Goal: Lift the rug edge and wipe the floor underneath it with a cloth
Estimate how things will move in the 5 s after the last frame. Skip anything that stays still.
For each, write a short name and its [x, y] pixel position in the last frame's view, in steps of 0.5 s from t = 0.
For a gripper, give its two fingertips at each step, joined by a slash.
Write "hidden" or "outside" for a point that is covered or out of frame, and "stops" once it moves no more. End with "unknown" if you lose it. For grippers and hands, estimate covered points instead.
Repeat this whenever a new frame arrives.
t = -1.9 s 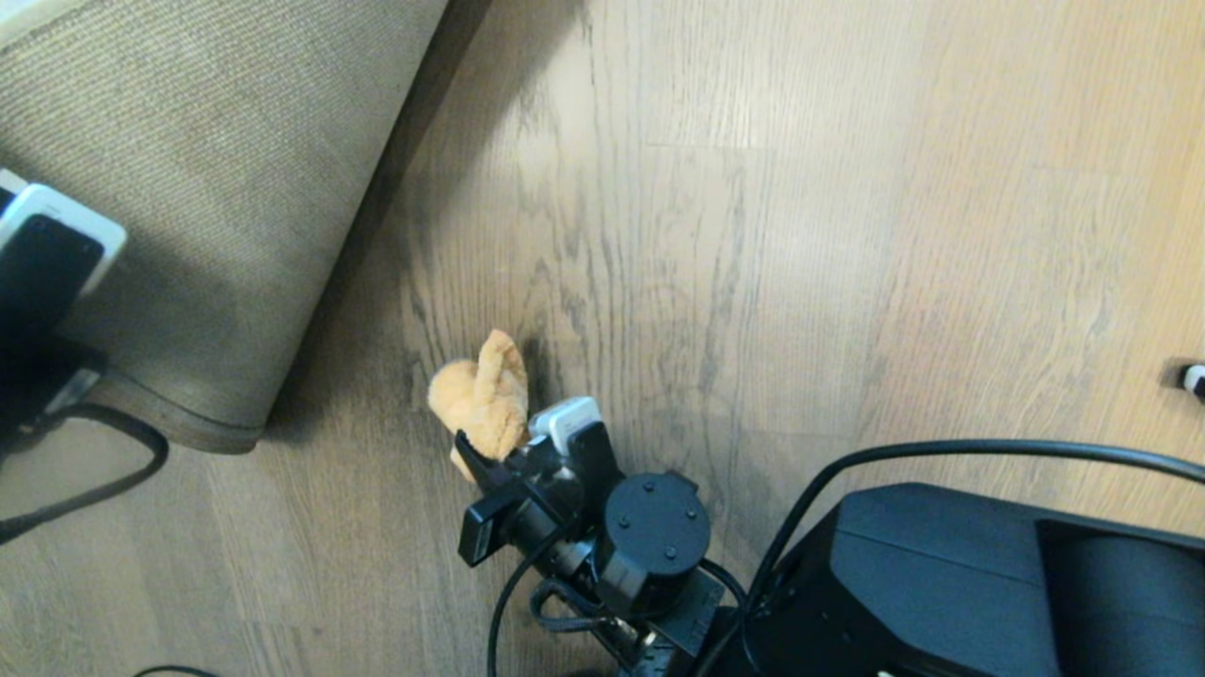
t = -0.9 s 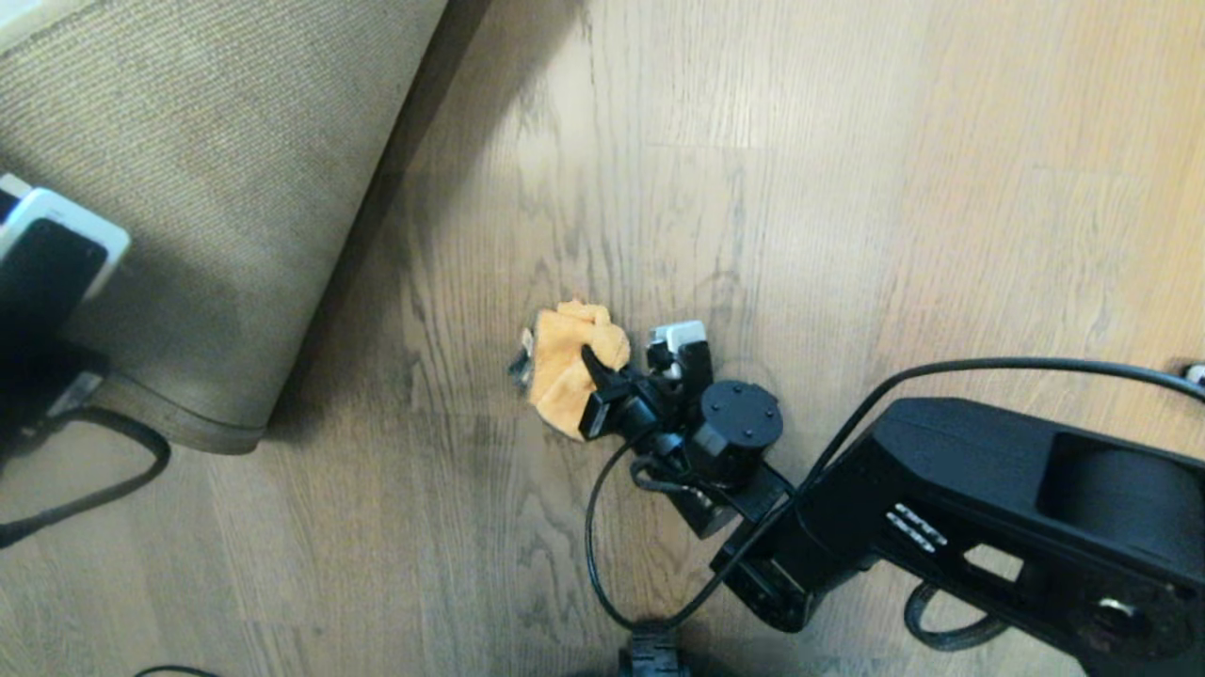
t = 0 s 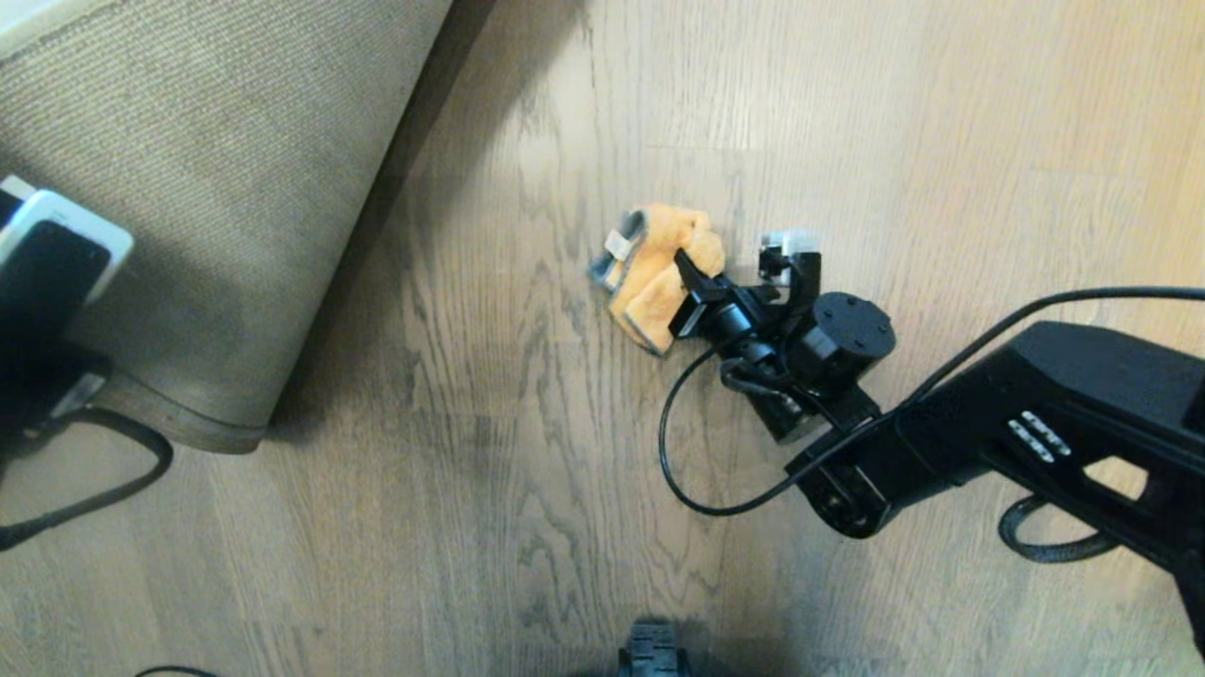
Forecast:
orange cloth: [659, 275] [719, 227] [814, 197] [912, 168] [1009, 139] [1077, 196] [1145, 252] [1155, 326] [1137, 351] [1136, 349] [1143, 340]
robot's right gripper: [713, 257]/[718, 257] [773, 218]/[778, 219] [857, 172]/[862, 174] [958, 143]/[963, 145] [1069, 117]/[1075, 119] [1183, 141]/[1191, 144] outside outside [1190, 349]/[1199, 350] [1163, 351]/[1195, 354] [1140, 346]/outside

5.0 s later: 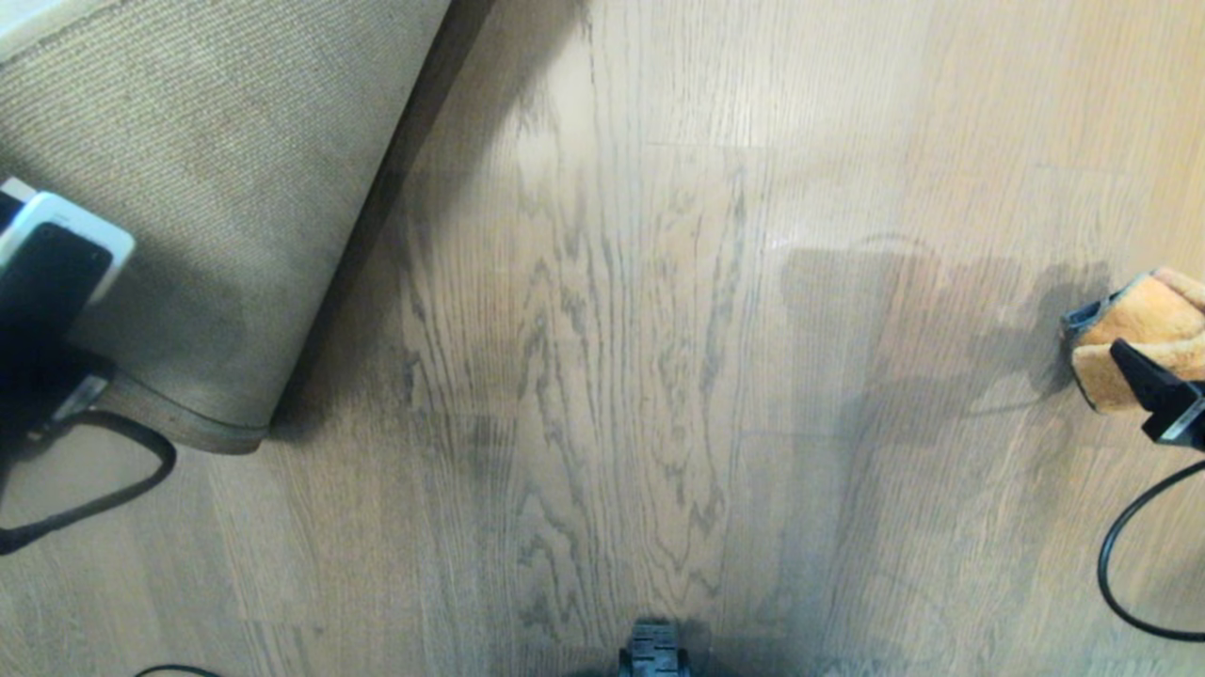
orange cloth: [1143, 340] [1096, 329] stops
robot's right gripper: [1140, 346]/outside [1117, 371]/outside [1113, 380]/outside [1139, 376]/outside outside outside outside [1203, 659]/outside outside stops

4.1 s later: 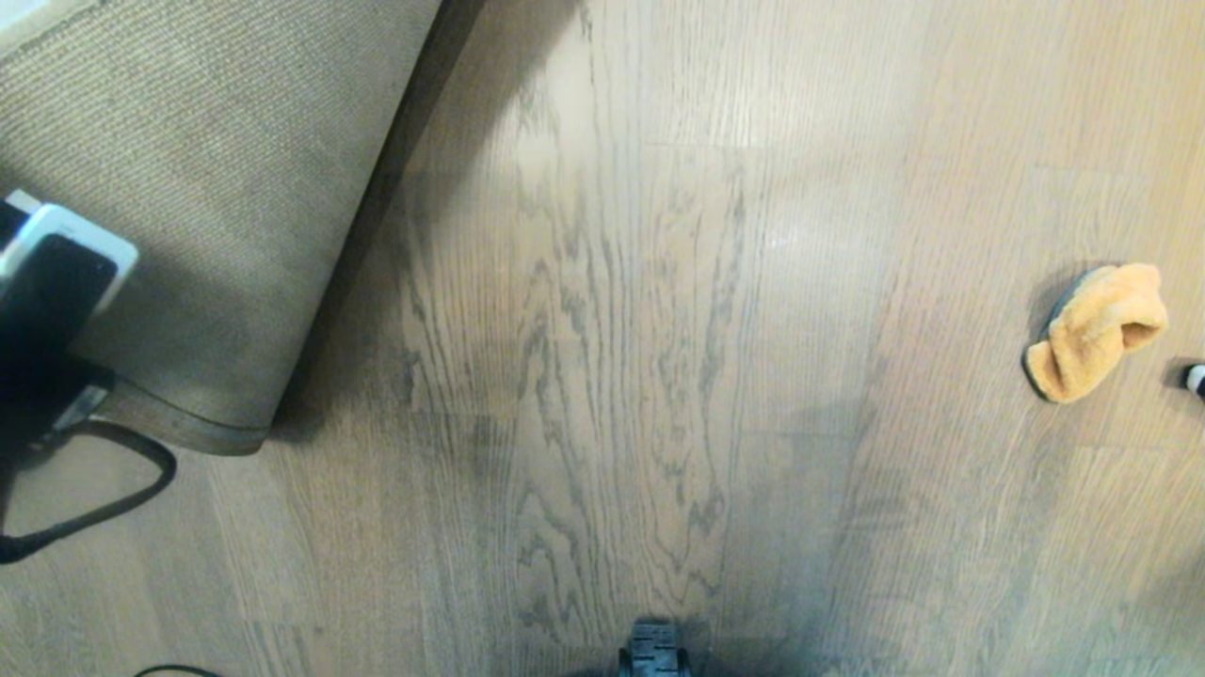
light grey rug: [186, 197] [186, 197] [185, 197] [185, 197] [187, 197] [188, 197] [192, 196] [197, 192] [243, 202] [314, 222] [314, 222]
robot's left gripper: [1, 324]/[45, 339] [7, 335]/[49, 350] outside/[43, 349] outside/[34, 346] [5, 330]/[50, 343] outside/[39, 342] outside/[68, 356] outside/[85, 359] outside/[103, 352] outside/[126, 346] outside/[169, 366]

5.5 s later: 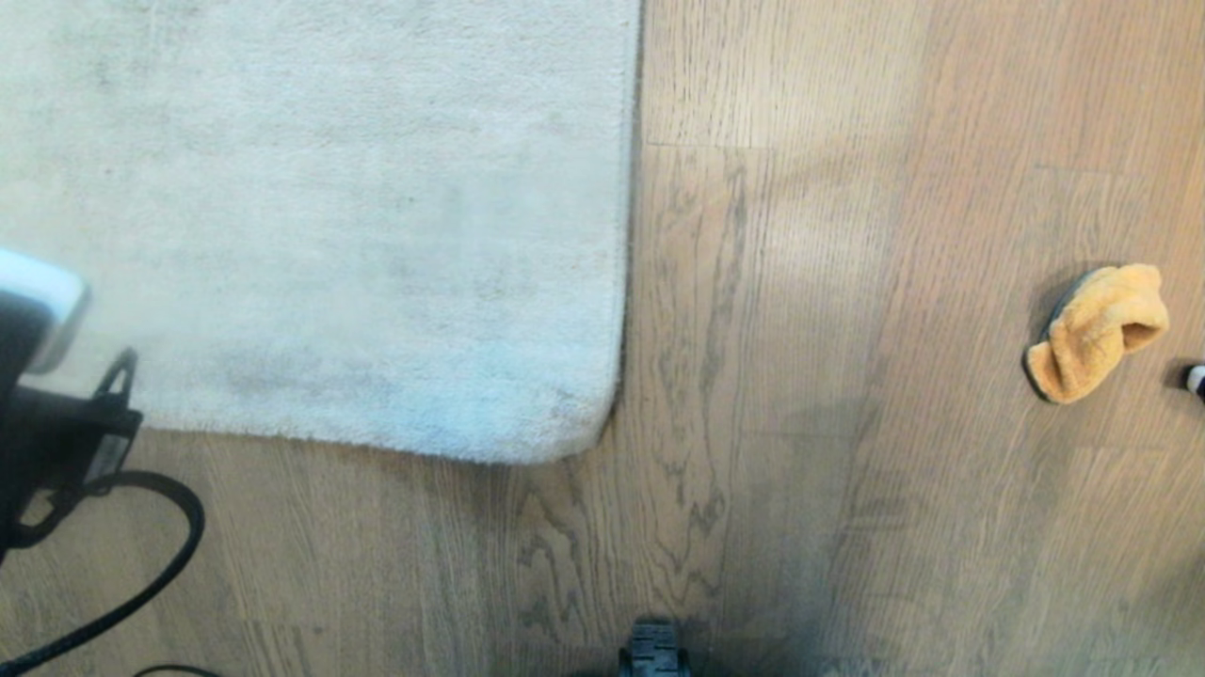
robot's left gripper: [20, 335]/[156, 367] [123, 362]/[128, 364] [220, 368]/[225, 369] [343, 421]/[346, 422] [431, 463]/[434, 464] [493, 468]/[495, 469] [518, 445]/[520, 447] [549, 453]/[551, 454] [545, 472]/[547, 473] [534, 454]/[536, 455] [521, 419]/[523, 420]

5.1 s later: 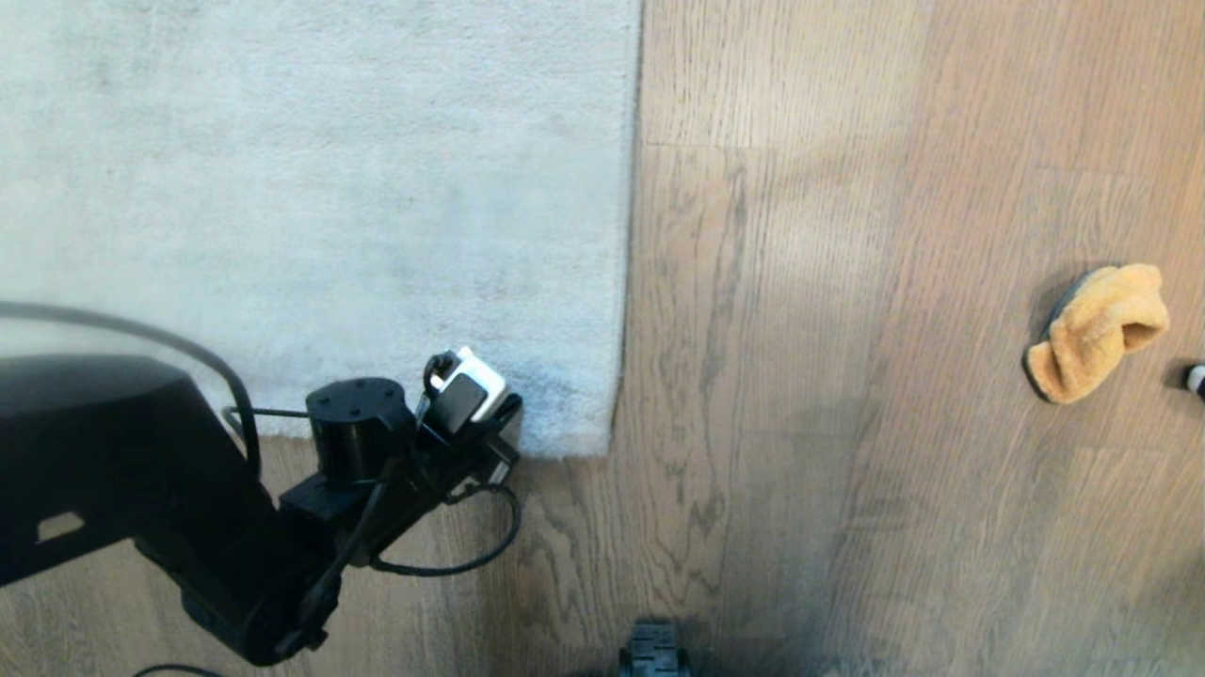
robot's left gripper: [523, 412]/[524, 413] [535, 401]/[536, 402] [554, 433]/[556, 434] [553, 449]/[555, 451] [549, 434]/[551, 435] [522, 383]/[524, 384] [478, 364]/[480, 366] [427, 381]/[430, 382] [360, 377]/[362, 378] [262, 433]/[265, 434] [176, 546]/[179, 547]

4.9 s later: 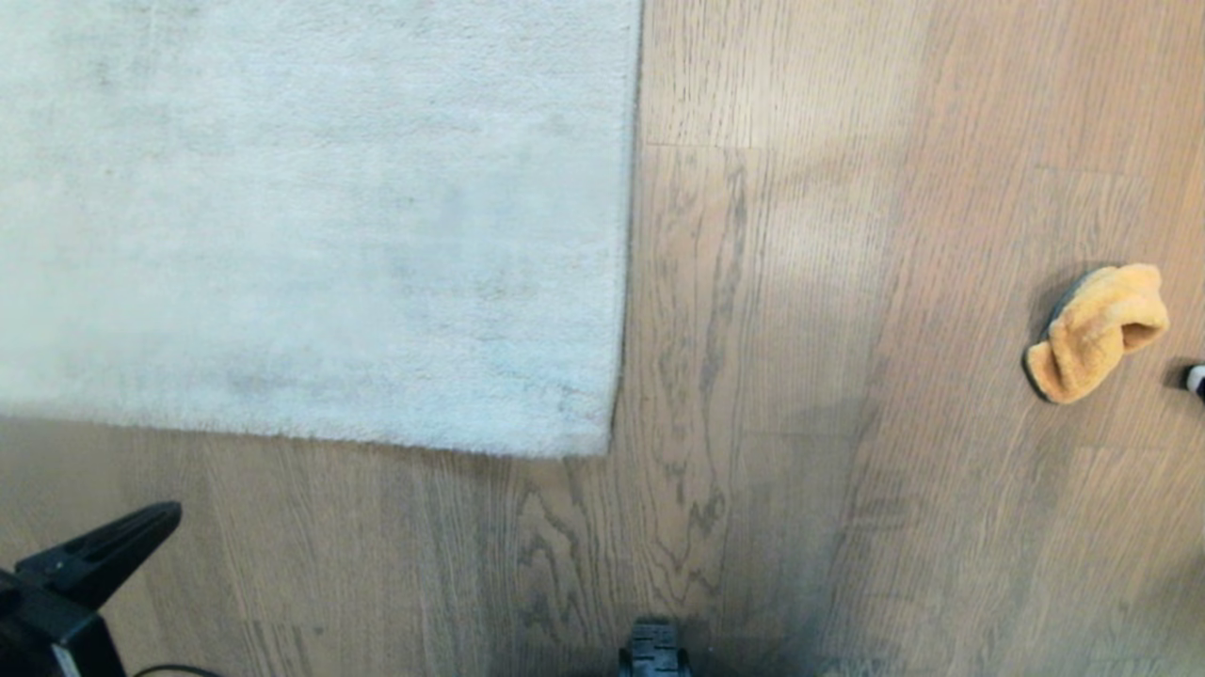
robot's left gripper: [201, 517]/[204, 518] [145, 636]/[148, 637] outside outside stops

